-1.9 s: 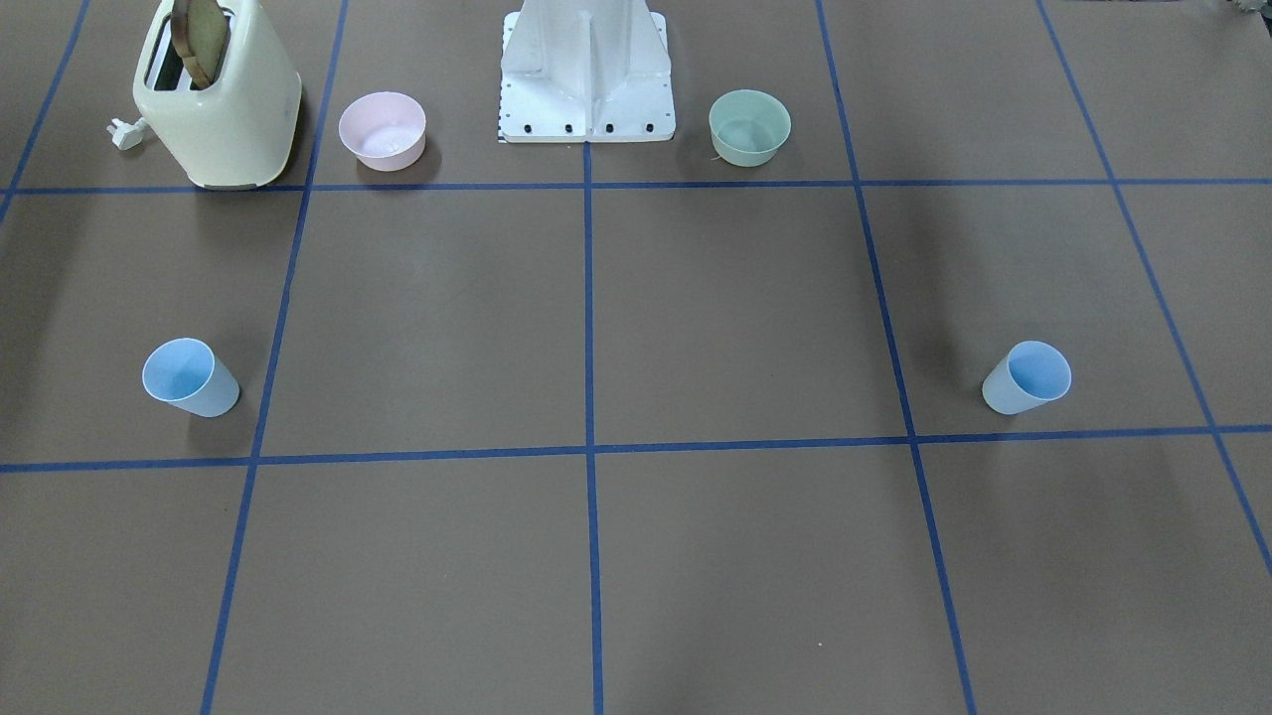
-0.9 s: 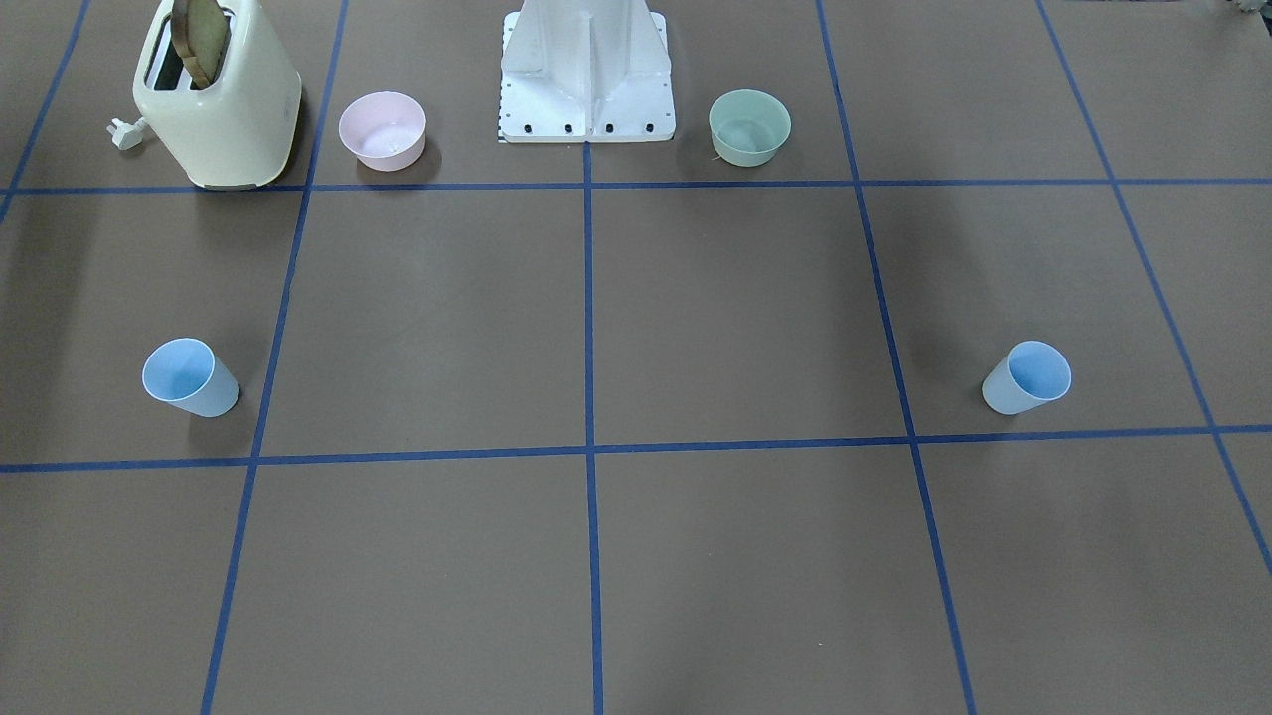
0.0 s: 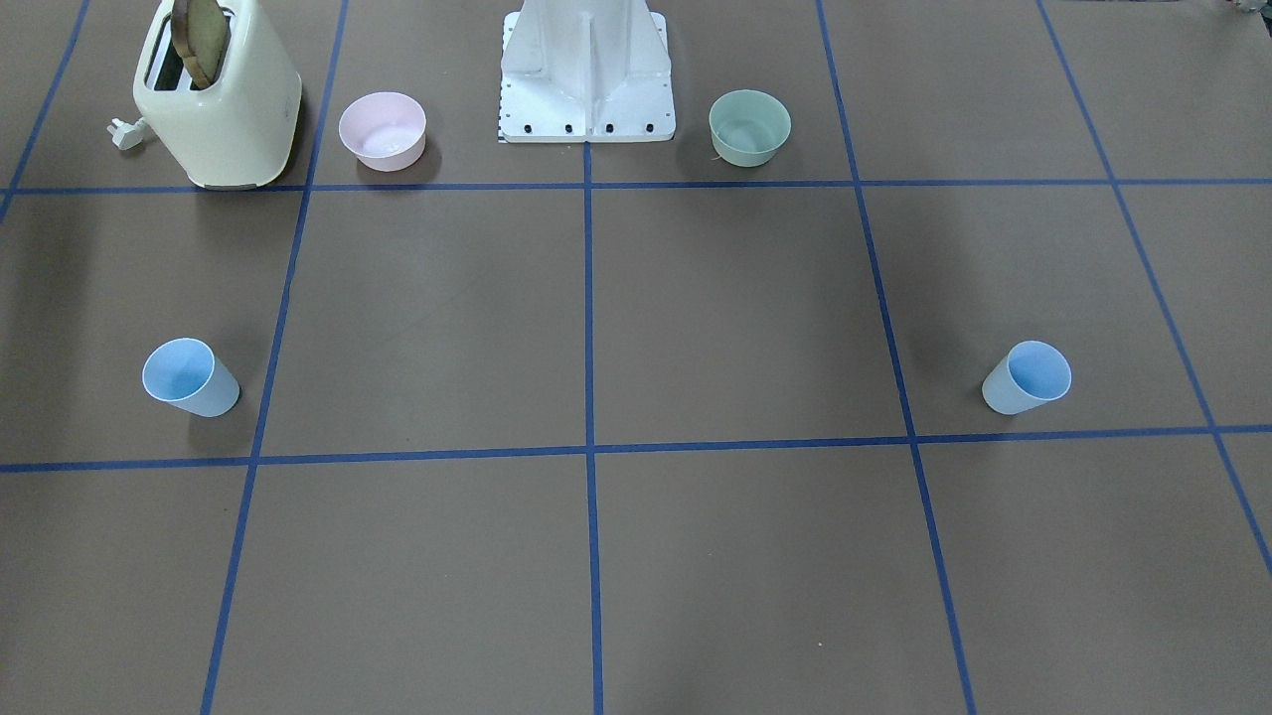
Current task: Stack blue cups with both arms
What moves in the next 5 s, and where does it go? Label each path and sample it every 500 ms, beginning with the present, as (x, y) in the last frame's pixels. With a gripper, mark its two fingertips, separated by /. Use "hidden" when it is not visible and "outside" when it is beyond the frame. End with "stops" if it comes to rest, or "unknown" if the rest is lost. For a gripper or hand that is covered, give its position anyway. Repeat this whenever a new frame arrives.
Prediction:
light blue cup: (1026, 377) (1026, 377) (1025, 377) (1024, 377) (1023, 377) (996, 375) (804, 357) (644, 339) (593, 321) stops
robot's left gripper: outside (1202, 379)/(1122, 366) (1159, 401)/(1085, 386) (1113, 399)/(1053, 384) (1085, 395)/(1040, 383) (1043, 378)/(1041, 378) (888, 364)/(886, 364) (657, 343)/(656, 343) (626, 328)/(624, 328) (620, 325)/(618, 325) (637, 324)/(601, 319)

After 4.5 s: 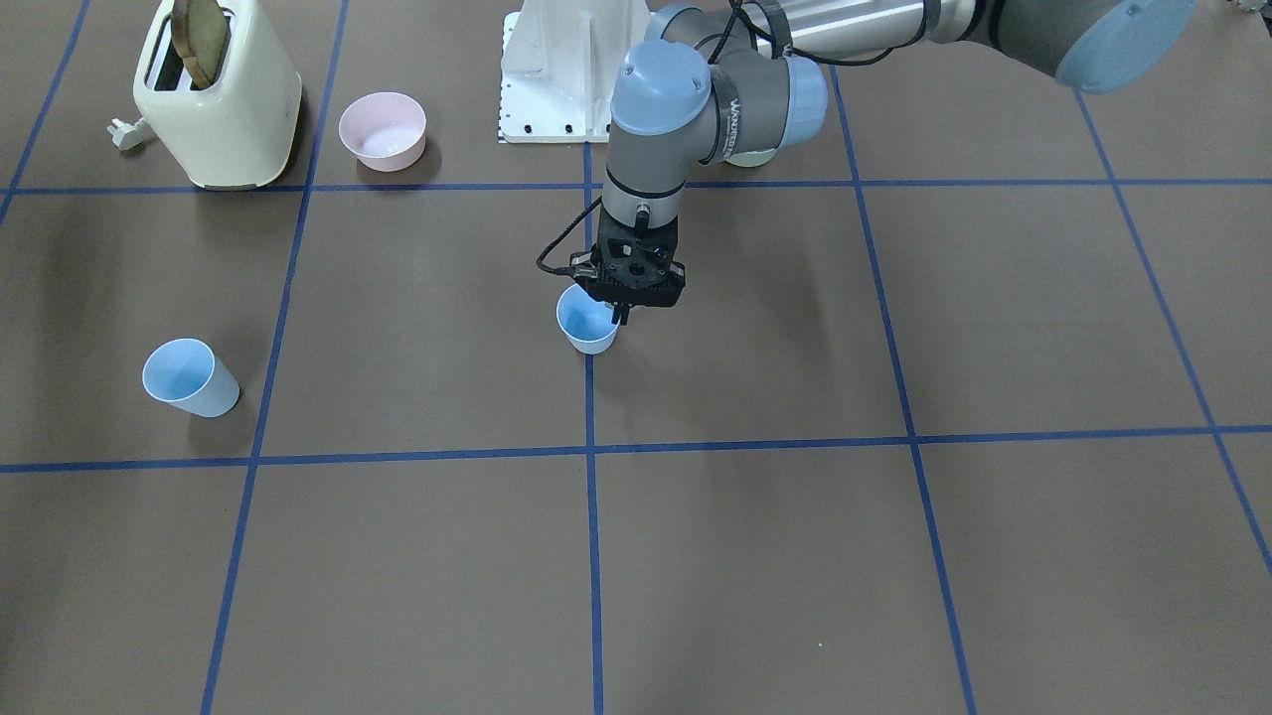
light blue cup: (191, 377) (191, 377) (191, 377) (191, 377) (191, 377) (191, 377) (191, 377) (191, 377) (193, 377) (196, 377) (233, 359)
robot's left gripper: (620, 325)/(618, 325) (634, 324)/(602, 320) (766, 342)/(687, 330) (1127, 376)/(1028, 355) outside outside outside stops
robot's right gripper: outside outside outside outside outside (59, 339)/outside (148, 357)/(60, 380) (167, 383)/(89, 404) (166, 388)/(109, 404) (168, 386)/(158, 389) (177, 367)/(175, 368)

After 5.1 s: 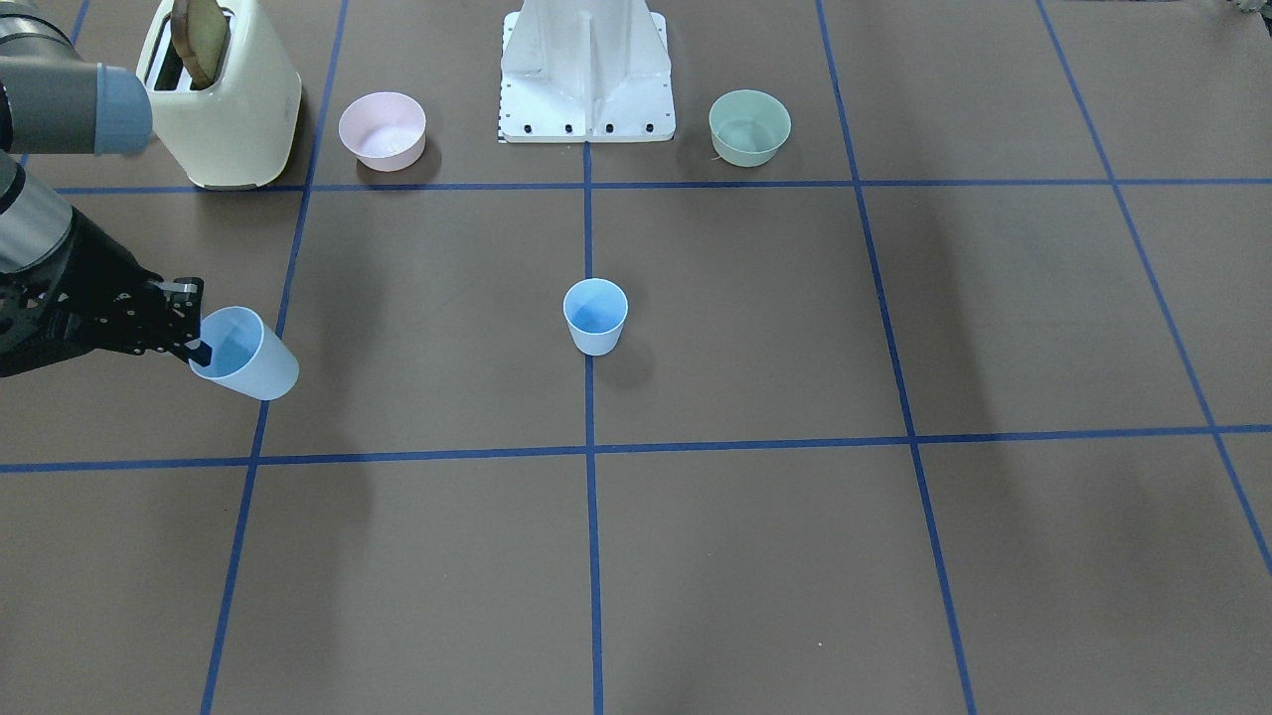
light blue cup: (244, 353) (391, 315) (537, 277) (600, 266) (600, 277) (599, 291) (598, 306) stops
robot's right gripper: (208, 360)/(206, 361) (426, 303)/(423, 303) (565, 254)/(562, 254) (566, 263)/(564, 263) (570, 271)/(568, 271) (568, 290)/(566, 290) (570, 303)/(566, 302) (594, 301)/(536, 299) (404, 385)/(312, 391) (41, 419)/outside outside

